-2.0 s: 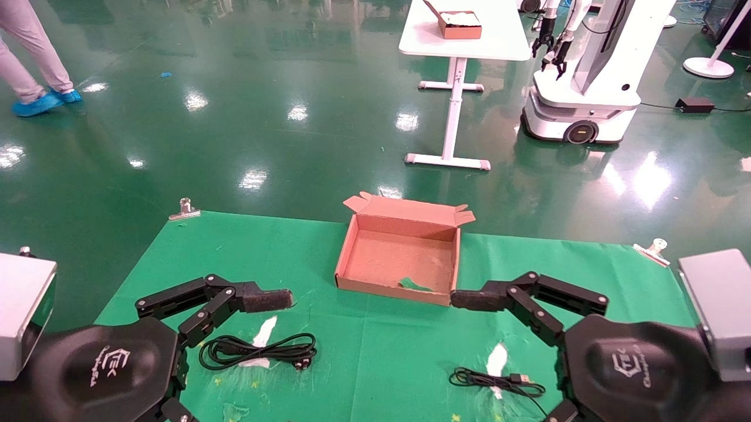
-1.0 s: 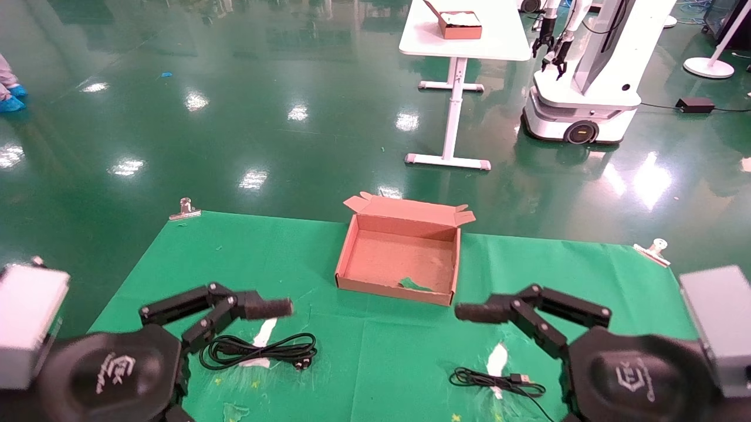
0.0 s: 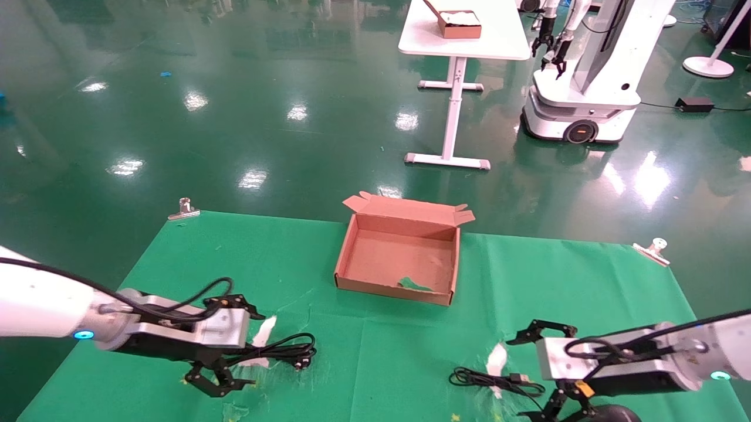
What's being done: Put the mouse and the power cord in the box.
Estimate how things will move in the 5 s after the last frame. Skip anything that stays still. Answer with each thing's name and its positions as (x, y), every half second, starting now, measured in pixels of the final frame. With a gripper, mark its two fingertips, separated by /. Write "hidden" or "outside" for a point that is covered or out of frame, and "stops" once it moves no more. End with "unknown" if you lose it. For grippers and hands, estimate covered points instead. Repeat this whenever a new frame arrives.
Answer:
black bundled power cord: (259, 352) (259, 352) (259, 352) (259, 352) (260, 352) (262, 352) (266, 323) (286, 178) (319, 96) (331, 96) (322, 113)
black wired mouse: (563, 403) (563, 403) (563, 403) (563, 403) (563, 403) (563, 403) (562, 382) (551, 272) (471, 235) (412, 221) (401, 237)
robot's left gripper: (254, 374)/(264, 324) (250, 377)/(262, 330) (251, 373)/(260, 328) (250, 373)/(260, 329) (254, 367)/(262, 335) (259, 358)/(262, 344) (263, 329)/(264, 323) (280, 201)/(278, 195) (323, 108)/(320, 102) (328, 112)/(325, 106) (321, 122)/(318, 115)
robot's right gripper: (515, 392)/(510, 339) (521, 396)/(511, 346) (533, 405)/(521, 355) (534, 404)/(523, 357) (529, 397)/(521, 364) (524, 387)/(521, 373) (531, 365)/(530, 361) (547, 260)/(547, 256) (457, 211)/(457, 208) (418, 196)/(418, 193) (399, 225)/(400, 222)

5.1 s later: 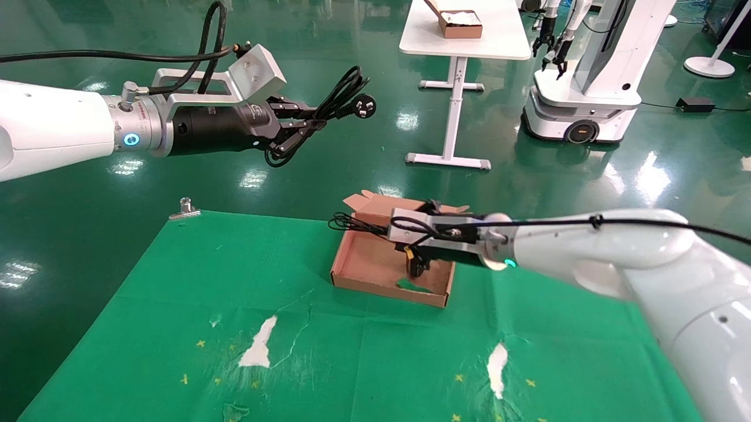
black bundled power cord: (320, 116) (331, 122) (343, 151) (401, 239) (408, 213) (400, 261) stops
black wired mouse: (399, 243) (400, 257) (420, 270) stops
robot's left gripper: (322, 123)/(319, 116) (329, 134)/(326, 128) (349, 174)/(347, 168) (397, 227)/(395, 221) (407, 220)/(404, 214) (407, 226)/(402, 216) (403, 249)/(388, 224) (380, 272)/(358, 231) (340, 316)/(322, 253) (287, 411)/(284, 310) outside/(279, 321)
robot's right gripper: (399, 230)/(399, 227) (398, 237)/(400, 234) (443, 189)/(448, 179) (527, 113)/(538, 82) (535, 118)/(551, 71) (524, 128)/(542, 77) (483, 158)/(507, 111) (460, 192)/(486, 145) (452, 255)/(475, 196) (460, 388)/(467, 292) (464, 419)/(467, 313)

